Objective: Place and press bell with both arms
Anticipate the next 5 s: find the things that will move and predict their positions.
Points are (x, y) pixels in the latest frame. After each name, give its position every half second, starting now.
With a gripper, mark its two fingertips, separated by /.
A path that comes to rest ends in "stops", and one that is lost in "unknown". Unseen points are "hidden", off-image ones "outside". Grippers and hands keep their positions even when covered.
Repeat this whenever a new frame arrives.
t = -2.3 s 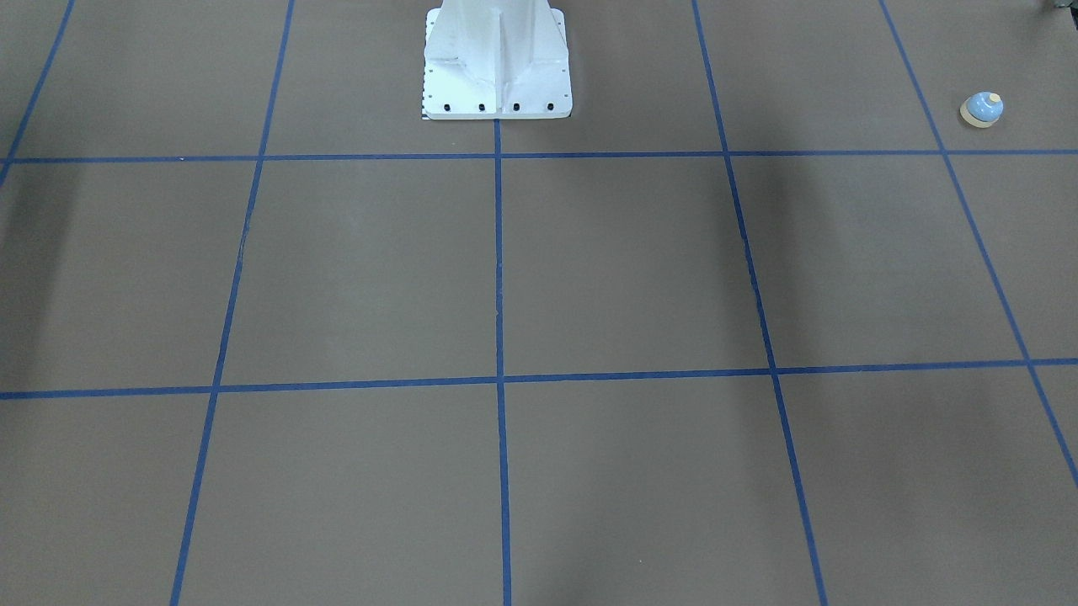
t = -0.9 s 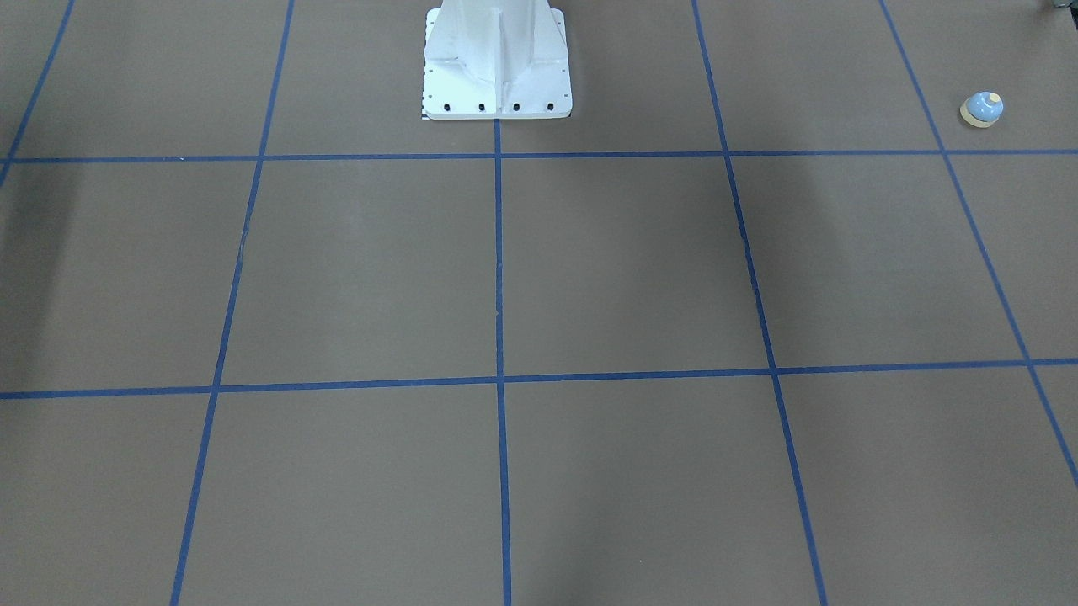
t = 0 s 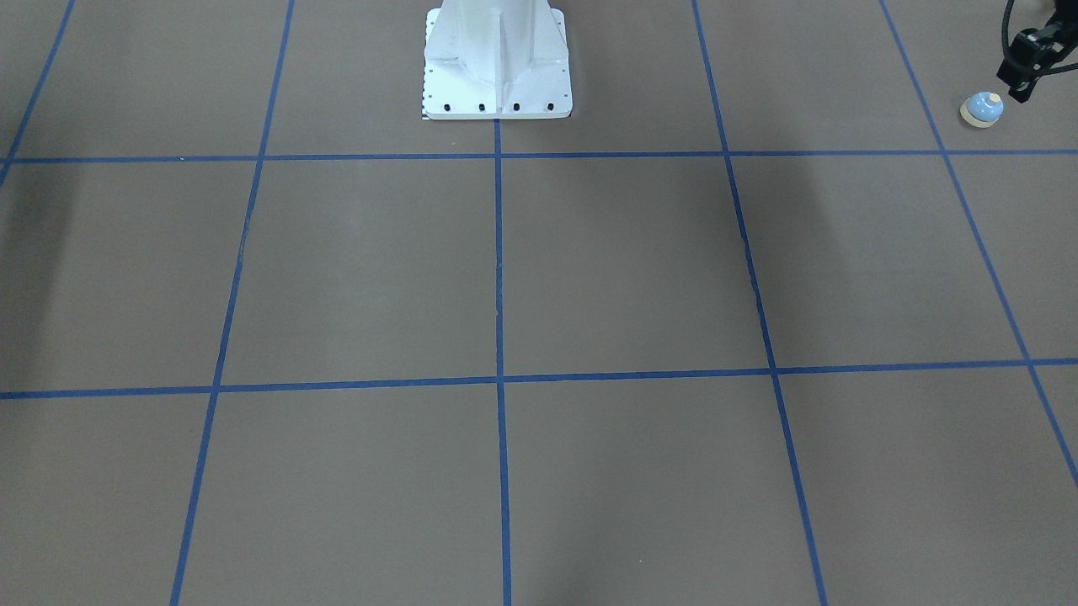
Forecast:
robot's left gripper: (1027, 60)/(968, 109) (977, 46)/(943, 103) (970, 66)/(957, 118) (1002, 76)/(1009, 120) (990, 80)/(1006, 119) (982, 89)/(997, 127) (975, 85)/(988, 124) (967, 94)/(980, 132) (972, 91)/(986, 129) (983, 88)/(997, 125) (985, 87)/(999, 124)

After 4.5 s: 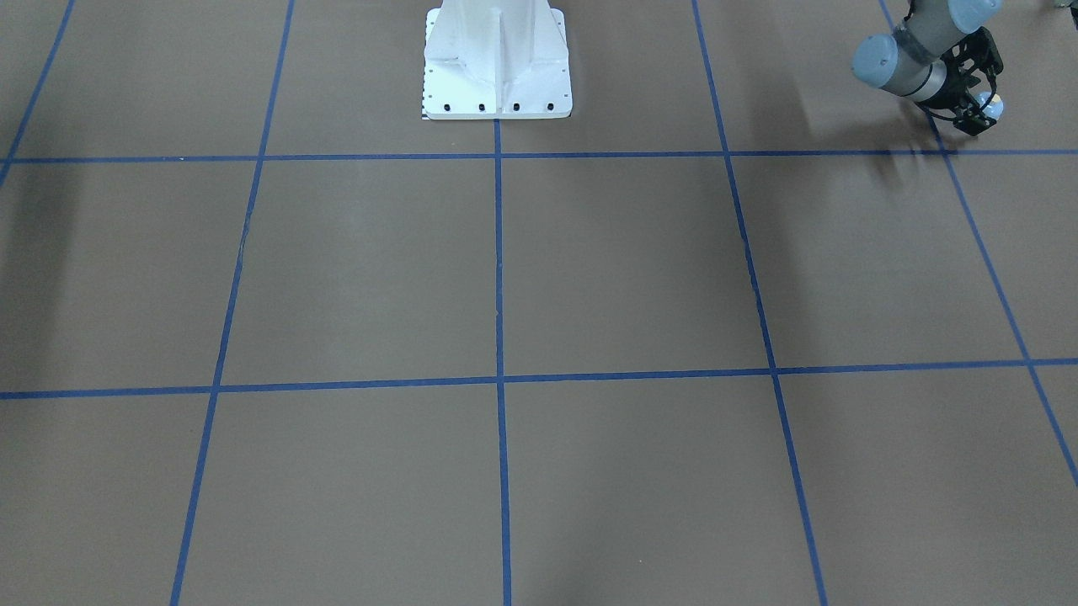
small blue bell: (984, 109) (984, 108) (984, 105) (982, 97) (1002, 77) (1010, 70) (999, 80) (981, 168) (890, 241) (767, 298) (670, 324)
robot's left gripper: (982, 88)/(997, 125) (985, 87)/(1000, 124) (980, 85)/(993, 122) (982, 89)/(991, 115) (1000, 76)/(1008, 103) (1010, 46)/(1016, 77) (1004, 60)/(1005, 94) (990, 166)/(980, 202) (918, 254)/(890, 287) (763, 317)/(714, 329) (637, 347)/(586, 341)

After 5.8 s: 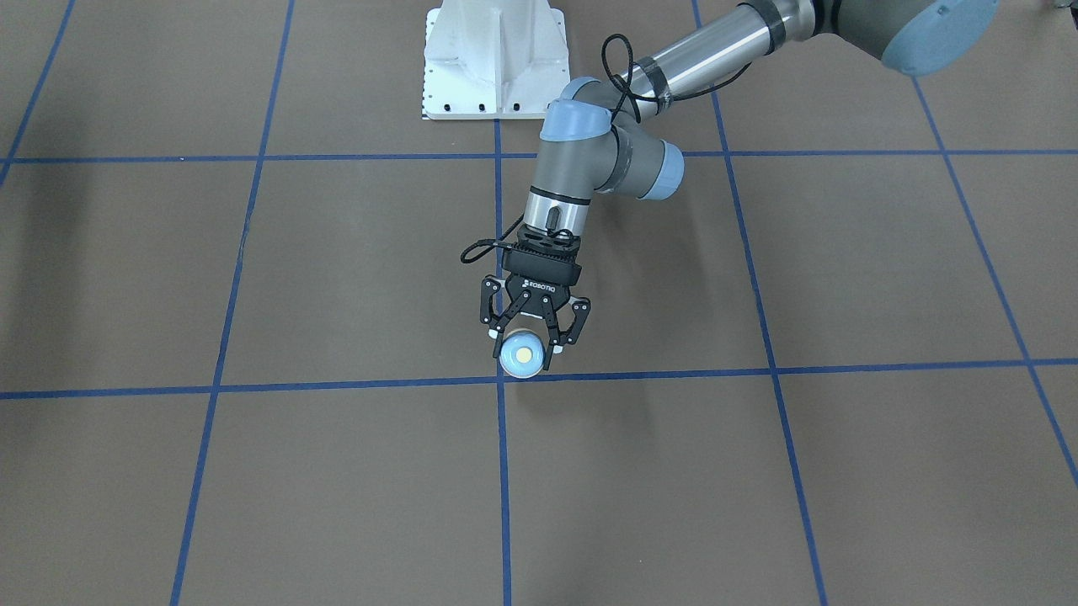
small blue bell: (522, 353) (514, 353) (507, 355) (500, 357) (502, 351) stops
robot's left gripper: (539, 368)/(495, 356) (528, 370)/(486, 359) (518, 374)/(476, 362) (516, 371)/(473, 359) (523, 367)/(464, 350) (523, 375)/(462, 356) (591, 416)/(523, 399) (726, 424)/(654, 408) (872, 404)/(797, 384) (936, 381)/(860, 362) (942, 376)/(866, 357)
robot's right gripper: outside outside outside outside outside outside outside (202, 337)/(125, 340) (367, 334)/(307, 335) (442, 349)/(437, 350) (480, 340)/(480, 340)

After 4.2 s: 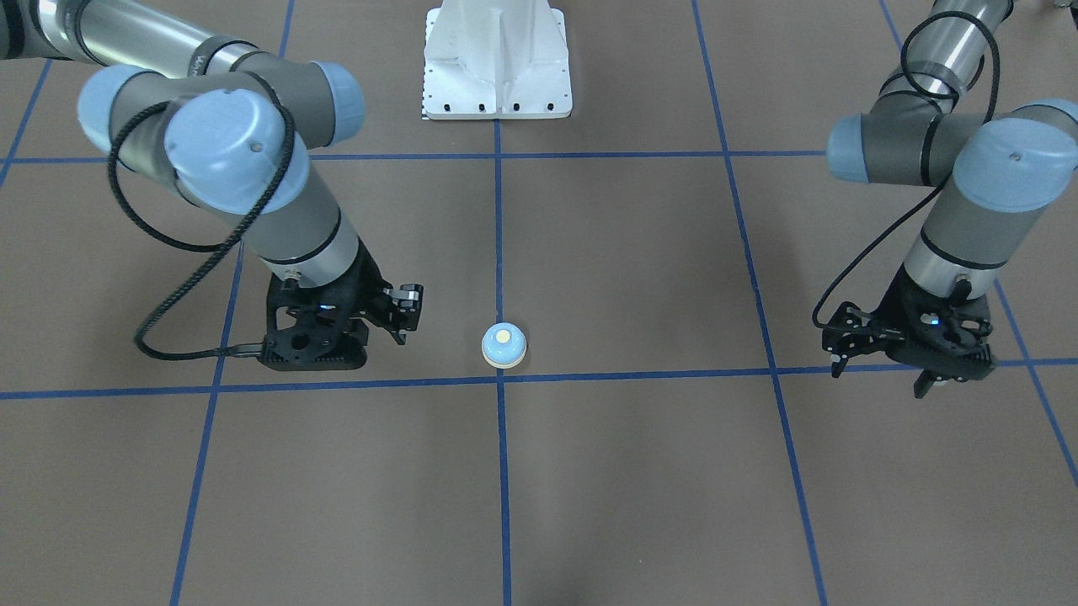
robot's left gripper: (909, 395)/(833, 375) (941, 378)/(865, 358) (941, 376)/(865, 356) (941, 375)/(864, 355) (941, 375)/(864, 356) (941, 376)/(864, 356) (941, 376)/(864, 357) (940, 376)/(864, 357) (952, 370)/(876, 351) (1051, 348)/(971, 328) outside/(1074, 291)
robot's right gripper: (404, 338)/(362, 339) (465, 346)/(465, 346) (484, 338)/(484, 338) (500, 346)/(500, 346) (507, 350)/(507, 350) (505, 351)/(505, 351) (505, 351)/(505, 351) (513, 350)/(513, 350) (493, 340)/(458, 343) (300, 340)/(219, 355) (58, 329)/outside

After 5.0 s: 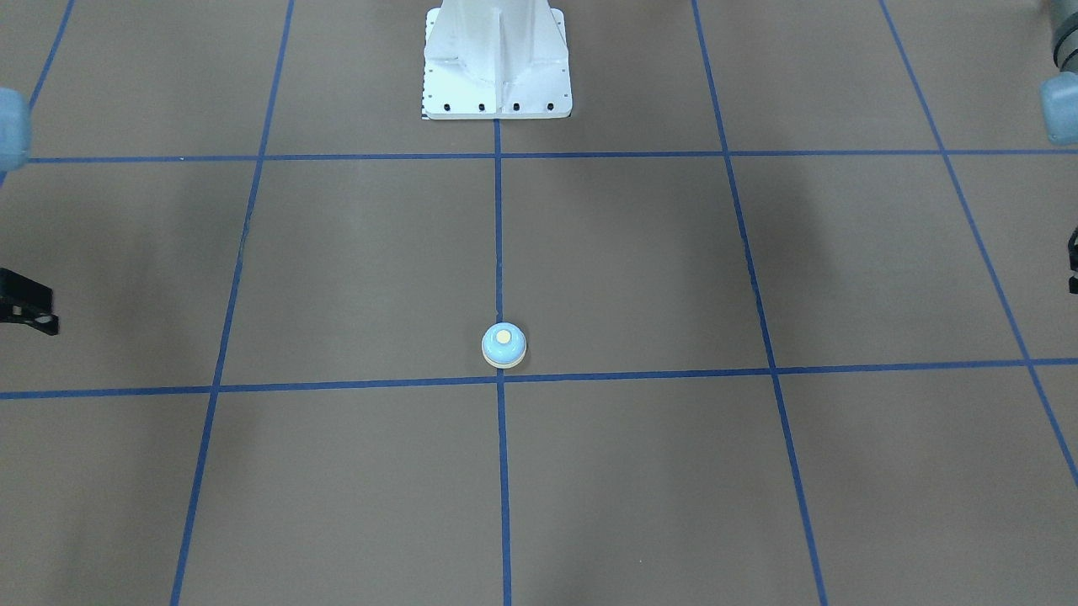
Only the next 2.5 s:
robot's left gripper: outside/(1075, 290) outside outside stops
robot's right gripper: (55, 329)/outside outside outside outside outside outside

